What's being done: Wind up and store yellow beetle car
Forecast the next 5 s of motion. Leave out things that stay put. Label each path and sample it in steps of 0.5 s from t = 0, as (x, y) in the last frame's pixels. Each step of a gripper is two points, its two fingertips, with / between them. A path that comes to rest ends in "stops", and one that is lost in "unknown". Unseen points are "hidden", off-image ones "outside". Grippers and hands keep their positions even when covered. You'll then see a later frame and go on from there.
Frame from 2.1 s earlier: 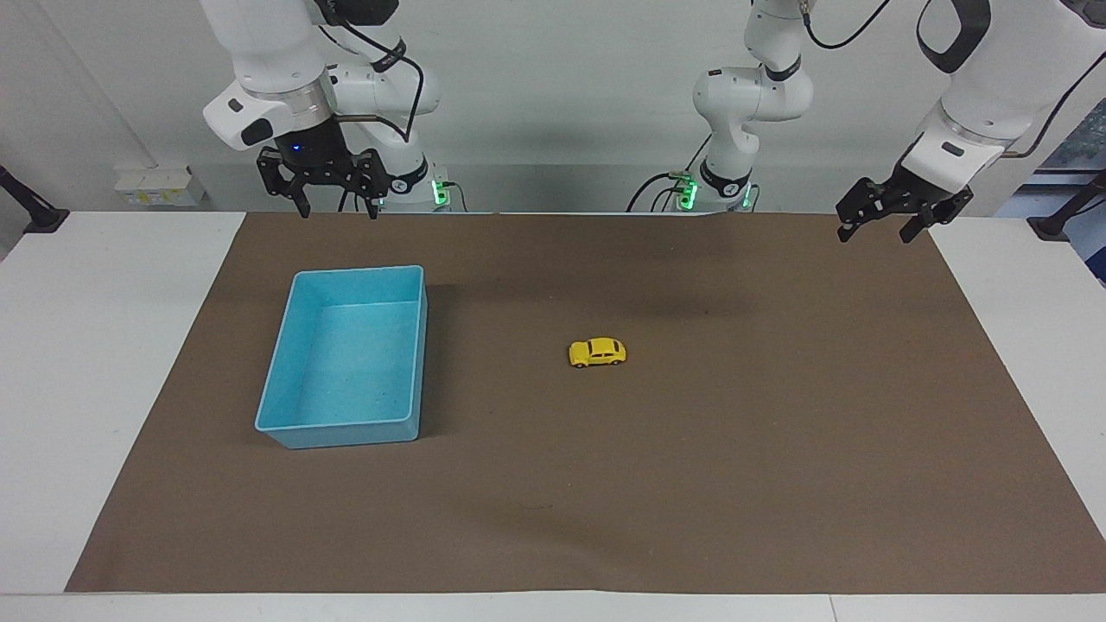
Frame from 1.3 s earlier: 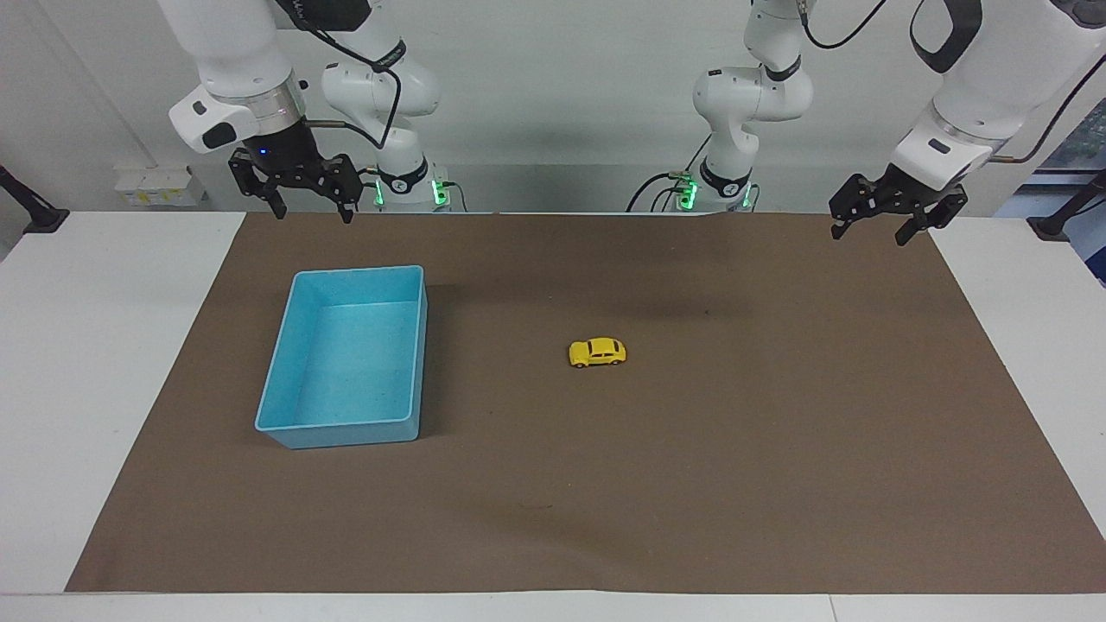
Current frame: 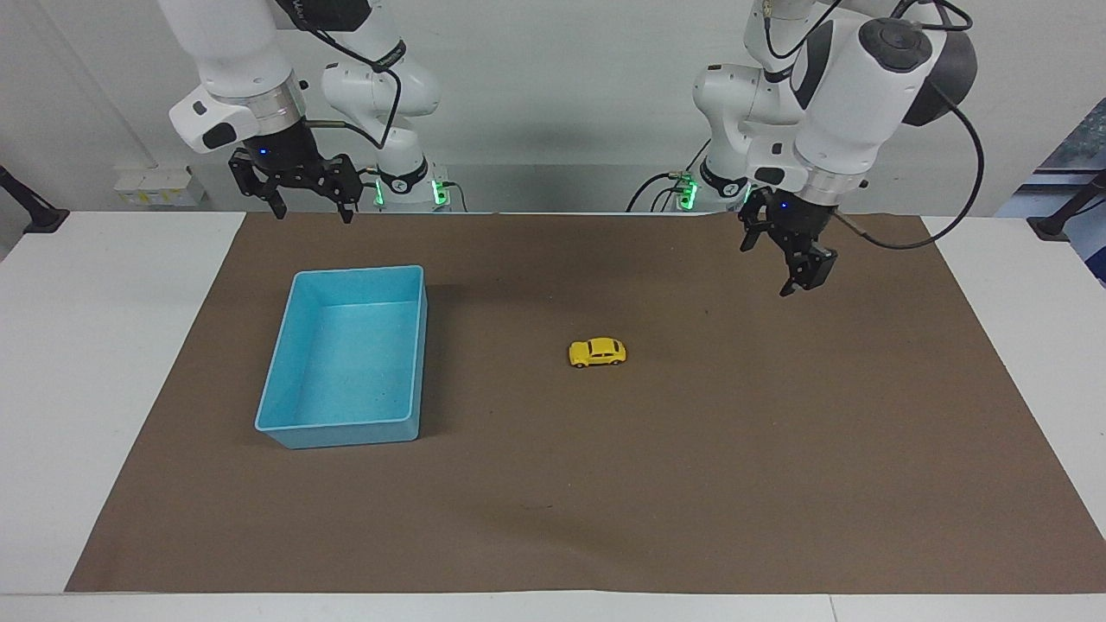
yellow beetle toy car: (598, 352) (598, 352) (598, 352) (598, 352) (598, 352) (598, 352) (596, 352) (605, 352) (621, 352) (655, 353) (689, 356)
robot's left gripper: (751, 250)/(789, 291) (717, 285)/(742, 327) (658, 313)/(673, 353) (617, 315)/(632, 352) (601, 326)/(617, 362) (593, 334)/(607, 364) (596, 343)/(604, 360) (605, 344)/(610, 362) (636, 345)/(641, 363) (662, 346)/(667, 365) (695, 349)/(699, 368)

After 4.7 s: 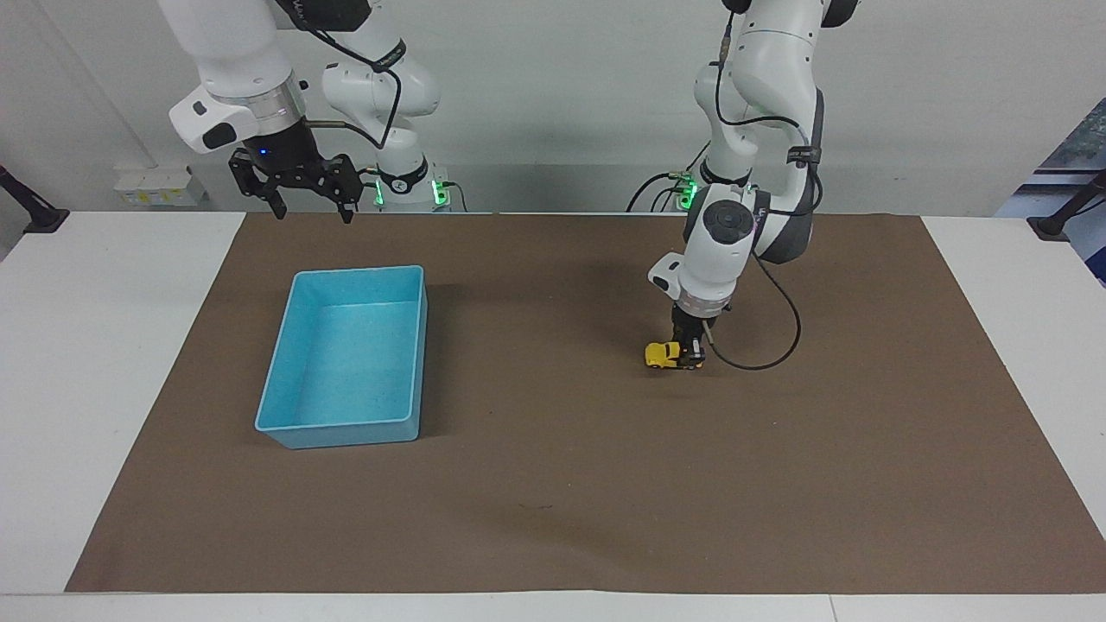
yellow beetle toy car: (674, 354) (702, 357) (681, 356) (520, 345) (456, 342) stops
robot's left gripper: (676, 347)/(680, 366) (707, 350)/(712, 369) (723, 325)/(735, 366) (768, 321)/(810, 356) (807, 314)/(866, 330) (819, 303)/(877, 306) (823, 278)/(880, 276) (831, 274)/(886, 272) (827, 268)/(881, 266) stops
robot's right gripper: (284, 213)/(346, 218) (284, 213)/(346, 218) (284, 213)/(346, 218) (284, 213)/(346, 218) (284, 213)/(347, 217) (284, 219)/(350, 210) (296, 229)/(356, 204) (366, 248)/(400, 208) (398, 272)/(410, 229) (425, 300)/(427, 258) (439, 308)/(439, 268)

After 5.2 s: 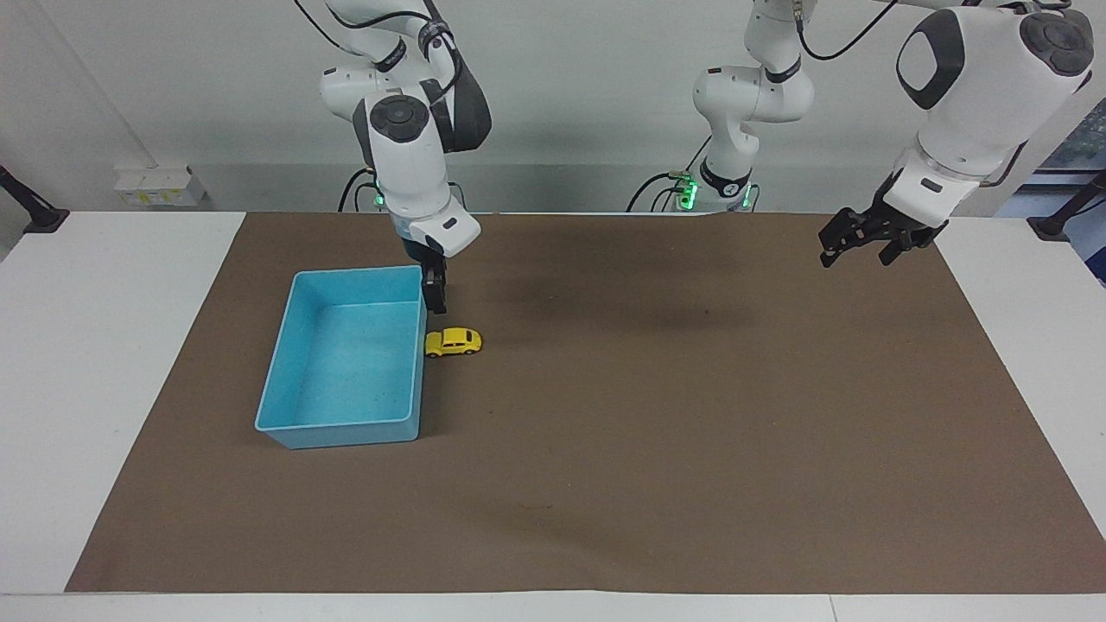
yellow beetle toy car: (453, 342) (453, 342) (453, 342) (453, 342) (466, 344) (464, 336) (442, 328) (388, 335) (350, 340) (361, 349) (362, 353)
robot's right gripper: (440, 312)/(440, 272) (450, 326)/(449, 288) (456, 345)/(453, 308) (457, 351)/(455, 326) (468, 347)/(465, 330) (474, 343)/(471, 325) (441, 334)/(441, 314) (379, 344)/(379, 323) (350, 349)/(352, 329) (364, 354)/(365, 335) (364, 357)/(366, 338)

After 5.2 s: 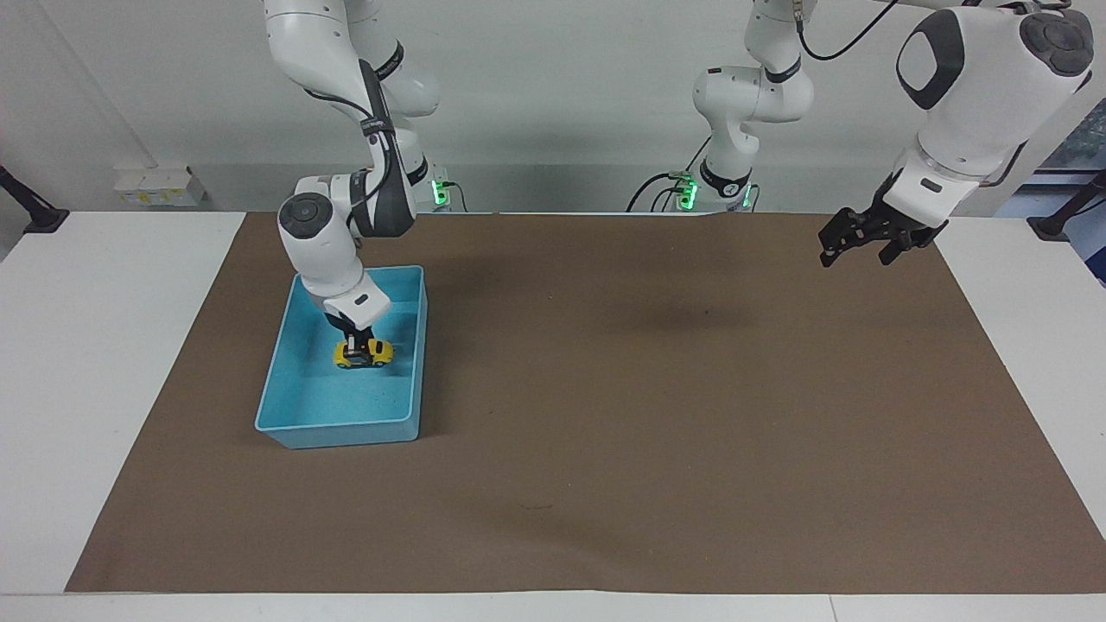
robot's right gripper: (365, 358)/(367, 339) (363, 366)/(365, 331) (336, 350)/(354, 307) (330, 320)/(368, 282) (326, 259)/(383, 240) (337, 230)/(398, 224) (373, 225)/(432, 218) (361, 219)/(422, 216) (337, 225)/(399, 227) (305, 227)/(367, 231) (233, 242)/(298, 243)

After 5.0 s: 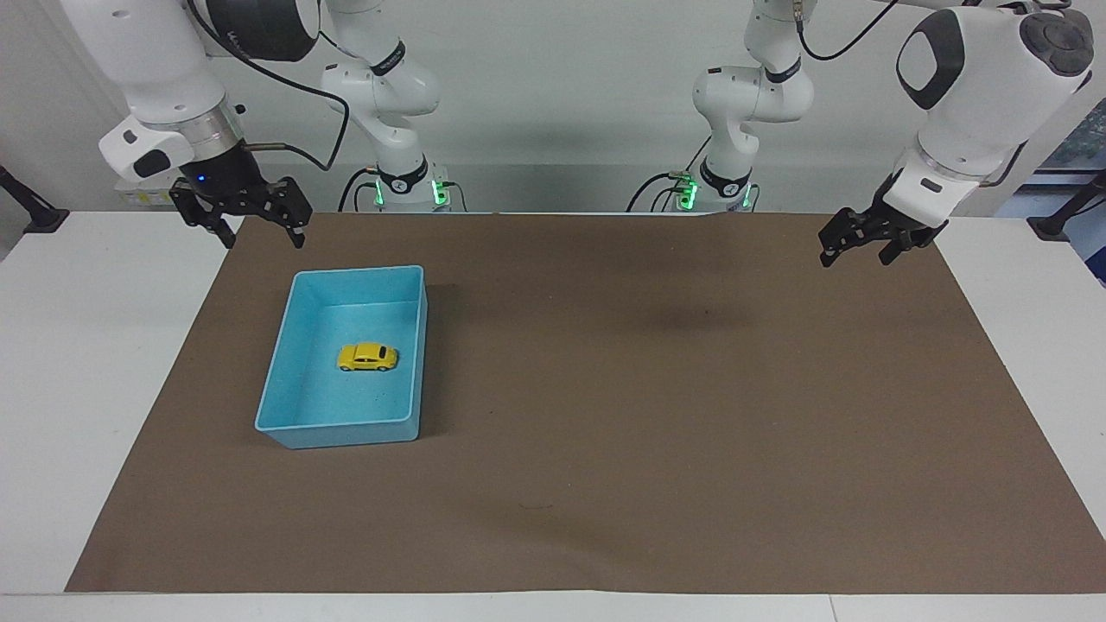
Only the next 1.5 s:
robot's right gripper: (233, 242)/(298, 243) (237, 244)/(303, 244) (249, 250)/(314, 247) (261, 251)/(326, 247)

